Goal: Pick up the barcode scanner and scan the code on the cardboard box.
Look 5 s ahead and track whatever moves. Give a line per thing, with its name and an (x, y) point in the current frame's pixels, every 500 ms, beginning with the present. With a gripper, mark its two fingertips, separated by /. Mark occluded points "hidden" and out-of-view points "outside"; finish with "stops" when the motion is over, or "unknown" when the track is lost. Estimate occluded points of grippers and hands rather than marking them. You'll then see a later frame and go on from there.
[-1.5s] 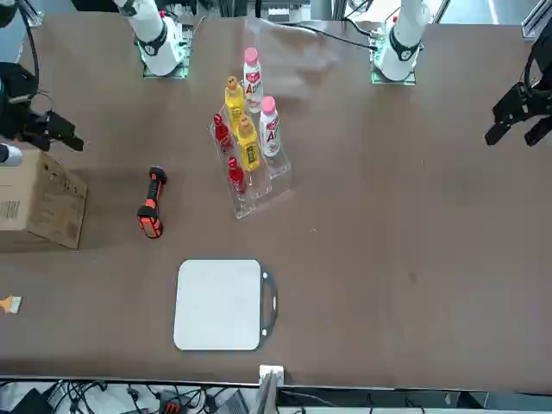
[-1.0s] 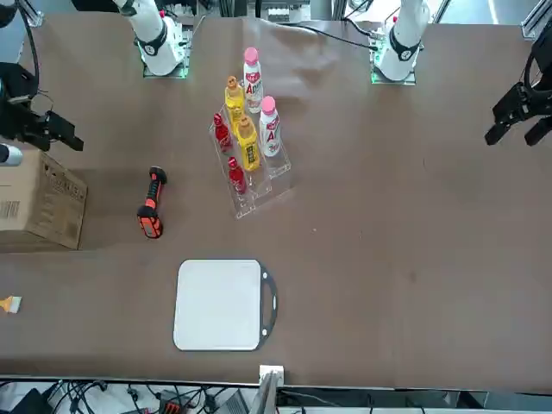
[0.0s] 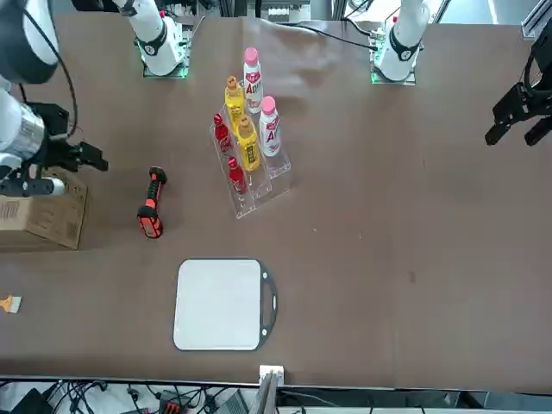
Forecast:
orange and black barcode scanner: (152, 204) (152, 204) (152, 204) (152, 204) (152, 204) (152, 204) (153, 205) (129, 202) (82, 196) (35, 191) (22, 186)
left gripper: (107, 167)/(75, 169) (132, 172)/(105, 174) (157, 177)/(134, 178) (164, 181)/(144, 182) (166, 184)/(147, 185) (166, 185)/(150, 185) (163, 185)/(152, 185) (140, 181)/(127, 180) (94, 171)/(78, 170) (48, 161)/(29, 160) (32, 158)/(18, 157)

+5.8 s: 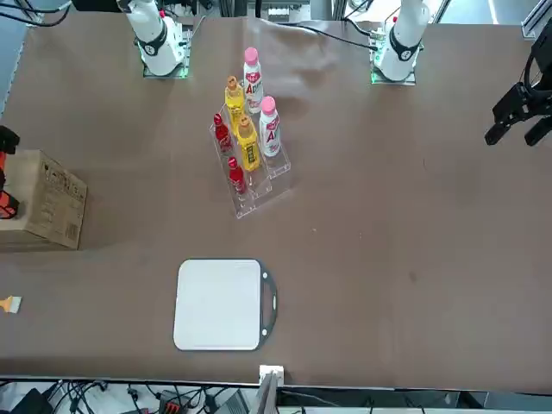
orange and black barcode scanner: (2, 179) (1, 178) (0, 177) (1, 178) (17, 185) (72, 205) (107, 214) (135, 218) (151, 220) stops
left gripper: (9, 152)/(0, 151) (6, 149)/(0, 149) (4, 148)/(0, 148) (6, 150)/(0, 149) (24, 157)/(13, 156) (83, 178)/(66, 177) (117, 189)/(101, 189) (144, 198)/(130, 197) (159, 202)/(147, 201) (163, 201)/(148, 201) (161, 197)/(140, 197)

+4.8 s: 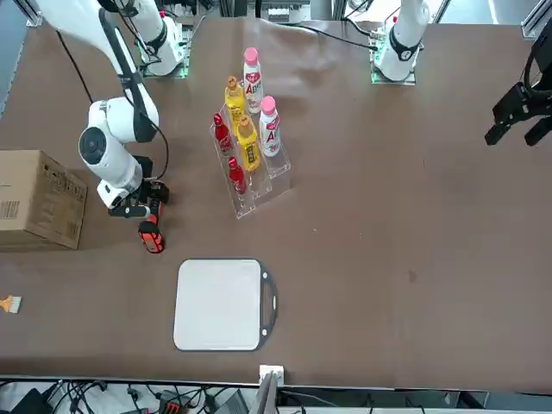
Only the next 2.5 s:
left gripper: (166, 201)/(147, 201) (156, 193)/(133, 193) (113, 179)/(83, 176) (81, 163)/(47, 158) (73, 161)/(39, 157) (72, 164)/(36, 160)

